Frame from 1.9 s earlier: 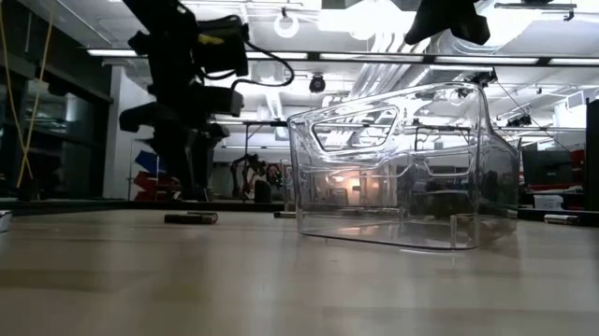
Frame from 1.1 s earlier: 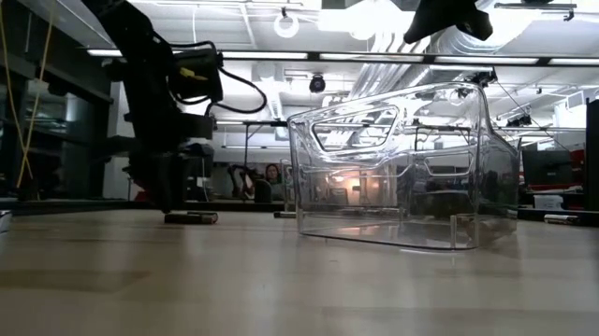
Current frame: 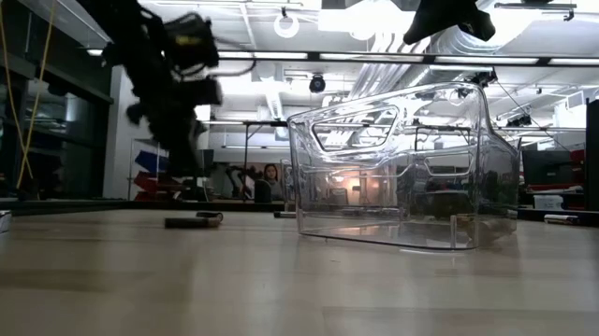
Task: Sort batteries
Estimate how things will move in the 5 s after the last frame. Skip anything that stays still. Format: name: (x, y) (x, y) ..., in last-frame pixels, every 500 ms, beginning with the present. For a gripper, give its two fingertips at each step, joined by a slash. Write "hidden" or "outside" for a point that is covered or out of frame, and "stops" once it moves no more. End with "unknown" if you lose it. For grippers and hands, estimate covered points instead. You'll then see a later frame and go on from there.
black and copper battery: (190, 175) (274, 198) (358, 222) (375, 227) stops
black and copper battery: (186, 223) (191, 225) (196, 226) (197, 227) (197, 227) (213, 191) (238, 161) (282, 186) (326, 211) (361, 231) (361, 231)
black and copper battery: (200, 223) (204, 225) (207, 226) (208, 227) (208, 227) (208, 227) (208, 227) (208, 227) (208, 227) (206, 225) (221, 197)
robot's left gripper: (201, 174)/(200, 174) (341, 45)/(341, 44) (291, 85)/(280, 69) (185, 178)/(173, 171) (193, 221)/(188, 222) (197, 234)/(193, 237) (263, 114)/(263, 113) (348, 49)/(348, 31) (247, 132)/(242, 115) (212, 232)/(213, 233) (233, 185)/(234, 185)
robot's right gripper: (406, 43)/(406, 43) (404, 46)/(404, 46) (405, 48)/(405, 48) (409, 51)/(409, 52) (410, 53)/(410, 53) (411, 54)/(411, 54) (411, 54)/(411, 54) (409, 54)/(409, 54) (414, 57)/(414, 58) stops

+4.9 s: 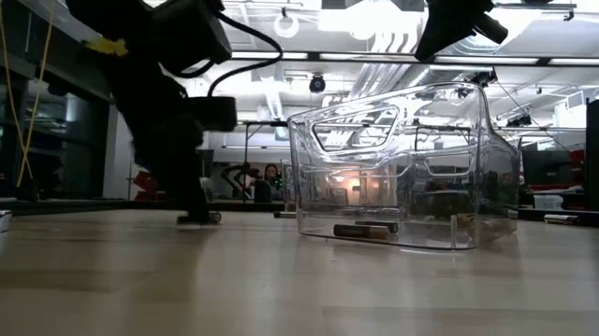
black and copper battery: (197, 220) (317, 103) (349, 130) (327, 229) stops
black and copper battery: (208, 217) (208, 217) (208, 217) (208, 217) (208, 217) (205, 218) (263, 221) (320, 224) (343, 225) stops
robot's left gripper: (210, 221)/(210, 222) (318, 70)/(319, 67) (368, 61)/(369, 52) (299, 93)/(299, 79) (200, 197)/(183, 202) (195, 236)/(184, 239) (288, 70)/(287, 67) (386, 66)/(388, 54) (291, 131)/(295, 129) (266, 200)/(265, 204) (276, 212)/(273, 216)

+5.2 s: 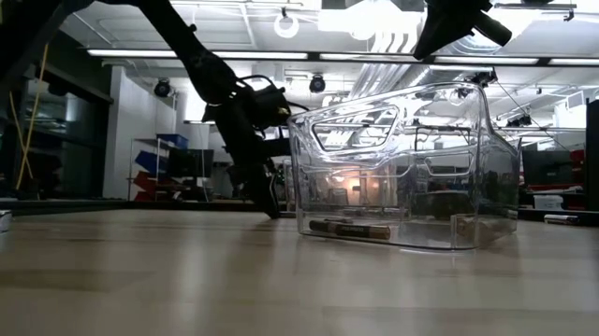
black and silver battery: (285, 215) (287, 164) (294, 131) (312, 171) (318, 214) (300, 213) (279, 213) (270, 213) stops
clear plastic bin: (403, 170) (403, 170) (403, 170) (403, 170) (403, 170) (415, 165) (421, 163) stops
clear plastic bin: (347, 188) (347, 188) (347, 188) (347, 188) (347, 188) (335, 186) (320, 186) (313, 186) stops
robot's left gripper: (277, 215)/(275, 220) (272, 219)/(272, 219) (308, 125)/(308, 125) (306, 145)/(312, 143) (276, 46)/(280, 41) (238, 14)/(238, 14) outside outside stops
robot's right gripper: (415, 59)/(415, 59) (415, 59)/(415, 59) (413, 63)/(413, 63) (395, 80)/(396, 81) (383, 155)/(383, 155) (370, 198)/(370, 198) (316, 176)/(316, 176) (337, 185)/(337, 185) (380, 208)/(380, 208) (369, 208)/(369, 208) (351, 185)/(351, 185)

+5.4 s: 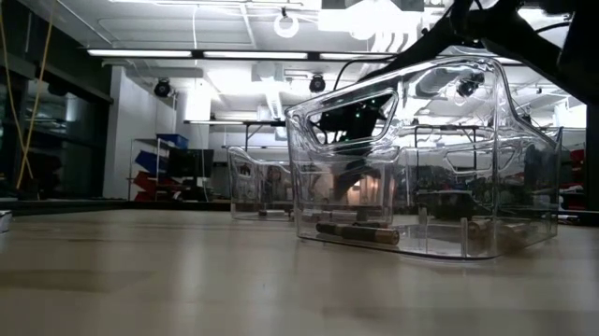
robot's left gripper: outside outside outside outside outside outside outside (186, 3)/(186, 3) (186, 6)/(186, 6) outside outside
robot's right gripper: (337, 200)/(337, 200) (334, 212)/(334, 212) (329, 203)/(329, 203) (337, 209)/(337, 209) (337, 179)/(337, 179) (348, 186)/(348, 186) (349, 198)/(352, 201) (363, 216)/(365, 218) (366, 230)/(367, 230) (360, 166)/(360, 166) (342, 110)/(342, 112)

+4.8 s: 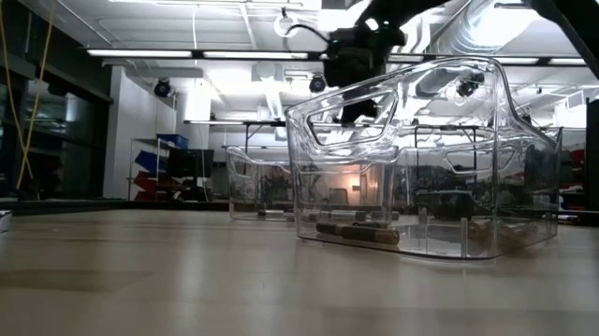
black and copper battery: (369, 227) (369, 227) (369, 227) (369, 227) (369, 227) (369, 227) (369, 227) (369, 227) (369, 227) (384, 226) (409, 225)
black and copper battery: (370, 234) (370, 234) (370, 234) (370, 234) (370, 234) (370, 234) (370, 234) (370, 234) (370, 234) (383, 232) (404, 229)
black and copper battery: (337, 230) (337, 230) (337, 230) (337, 230) (337, 230) (337, 230) (337, 230) (337, 230) (337, 230) (354, 228) (383, 224)
black and copper battery: (348, 228) (348, 228) (348, 228) (348, 228) (348, 228) (348, 228) (348, 228) (348, 228) (348, 228) (367, 226) (398, 224)
black and silver battery: (271, 214) (271, 214) (271, 214) (271, 214) (228, 214) (218, 214) stops
dark battery: (385, 216) (385, 216) (385, 216) (385, 216) (385, 216) (385, 216) (391, 211) (418, 209) (462, 222) (476, 226) (469, 225)
clear plastic bin: (422, 162) (422, 162) (422, 162) (422, 162) (422, 162) (422, 162) (422, 162) (422, 162) (422, 162) (427, 166) (435, 171)
clear plastic bin: (312, 186) (312, 186) (312, 186) (312, 186) (258, 184) (246, 184) stops
robot's left gripper: outside outside (251, 26)/(251, 26) (286, 94)/(286, 94) (246, 104)/(246, 104) (204, 106)/(204, 106) (208, 105)/(208, 105) (220, 86)/(220, 86) (222, 82)/(222, 82) stops
robot's right gripper: (343, 125)/(343, 125) (345, 118)/(346, 125) (406, 109)/(409, 118) (431, 155)/(436, 159) (349, 167)/(349, 167) (383, 192)/(390, 196) (386, 229)/(391, 228) (397, 130)/(398, 131) (469, 115)/(472, 127) (509, 159)/(521, 158) (434, 175)/(448, 183)

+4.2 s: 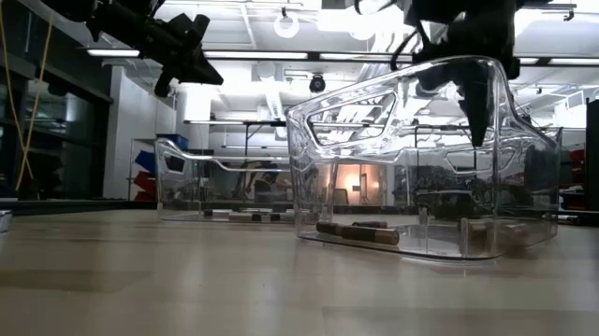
black and copper battery: (369, 227) (394, 225) (419, 224) (426, 223) (406, 223) (385, 222) (377, 222) stops
black and copper battery: (370, 234) (391, 231) (413, 228) (416, 226) (393, 225) (369, 224) (359, 224) stops
black and copper battery: (337, 230) (366, 226) (395, 223) (409, 221) (402, 221) (396, 220) stops
black and copper battery: (348, 228) (379, 225) (410, 223) (424, 221) (414, 220) (403, 220) stops
dark battery: (479, 227) (473, 226) (467, 225) (463, 224) stops
silver battery: (561, 219) (561, 219) (561, 219) (561, 219) (561, 219) (561, 219) (545, 211) (518, 197) (371, 127) (252, 169) (188, 214)
clear plastic bin: (422, 162) (430, 168) (438, 173) (443, 176) stops
robot's left gripper: (223, 81)/(223, 81) (223, 81)/(223, 81) (223, 81)/(223, 81) (223, 81)/(223, 81) (225, 77)/(225, 77) (226, 74)/(226, 74) (226, 75)/(226, 75) (225, 71)/(225, 71) (216, 52)/(216, 52) (217, 55)/(217, 55) (185, 116)/(185, 116)
robot's right gripper: (476, 132)/(480, 146) (469, 161)/(483, 166) (389, 159)/(401, 175) (428, 122)/(436, 129) (521, 193)/(542, 190) (537, 226)/(557, 219) (549, 231)/(560, 228) (534, 209)/(536, 209) (361, 111)/(362, 112) (282, 112)/(290, 125) (334, 134)/(338, 137)

